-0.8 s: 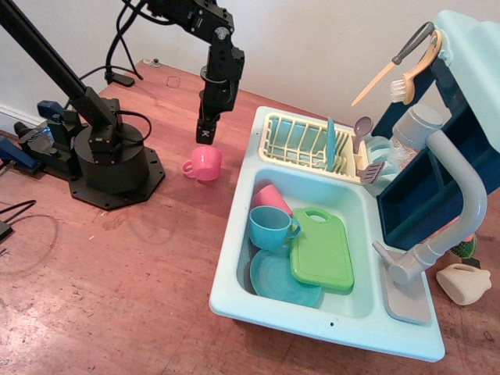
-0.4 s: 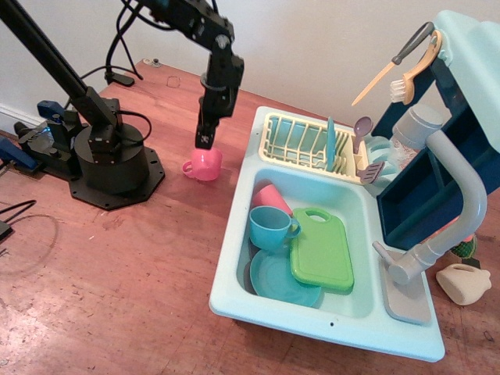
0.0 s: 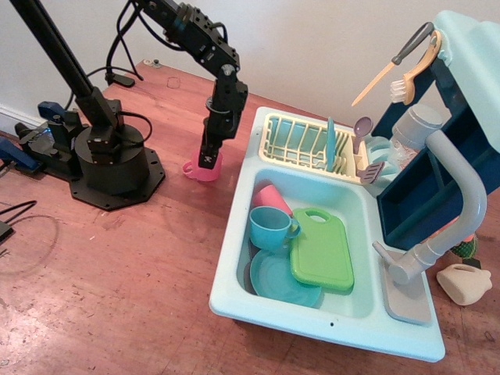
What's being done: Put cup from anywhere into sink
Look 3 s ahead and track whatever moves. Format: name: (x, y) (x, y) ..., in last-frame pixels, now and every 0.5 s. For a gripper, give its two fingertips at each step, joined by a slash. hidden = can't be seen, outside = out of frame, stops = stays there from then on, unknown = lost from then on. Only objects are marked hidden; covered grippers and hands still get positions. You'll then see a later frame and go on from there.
pink mug: (204, 164) (204, 164) (206, 155) (227, 123) (255, 131) (284, 152) (312, 174)
black robot gripper: (205, 168)/(210, 148) (207, 176)/(212, 156) (210, 170)/(215, 150) (231, 139)/(235, 120) (260, 154)/(263, 133) (288, 185)/(291, 160) (317, 215)/(319, 187)

